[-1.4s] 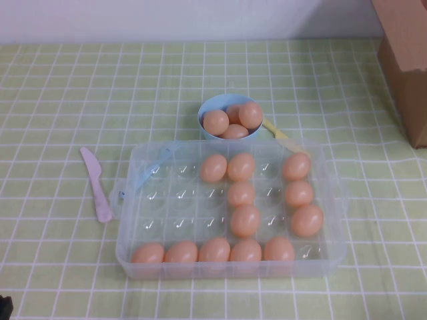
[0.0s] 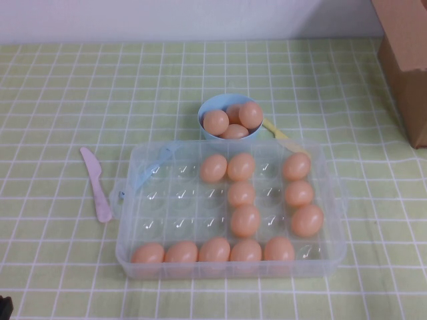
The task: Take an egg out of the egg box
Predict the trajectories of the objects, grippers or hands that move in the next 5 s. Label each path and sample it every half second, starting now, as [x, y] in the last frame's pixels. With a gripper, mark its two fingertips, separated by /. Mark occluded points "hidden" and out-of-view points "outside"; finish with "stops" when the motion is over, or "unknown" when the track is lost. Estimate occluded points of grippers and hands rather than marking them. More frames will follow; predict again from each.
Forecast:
brown egg: [245, 221] [245, 221] [245, 221] [245, 221] [245, 221] [245, 221] [248, 211] [255, 142] [244, 105] [232, 94] [226, 96]
robot's right gripper: outside outside [426, 223]/[426, 223] [325, 210]/[325, 210] [255, 205]/[261, 201] [230, 223]/[262, 209] [234, 223]/[256, 214] [243, 139]/[267, 130] [225, 82]/[248, 74] [223, 98]/[243, 90] [219, 99]/[242, 91]

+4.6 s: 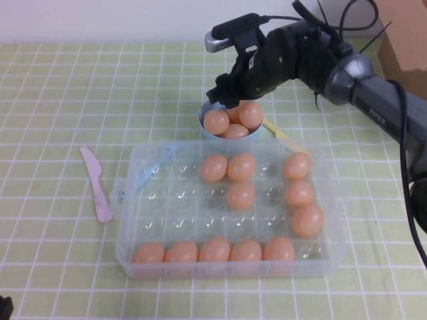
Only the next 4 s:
robot's right gripper: [223, 98]/[243, 90] [219, 97]/[241, 89] [197, 71]/[197, 71] [277, 111]/[277, 111] [363, 218]/[364, 218] outside outside outside outside

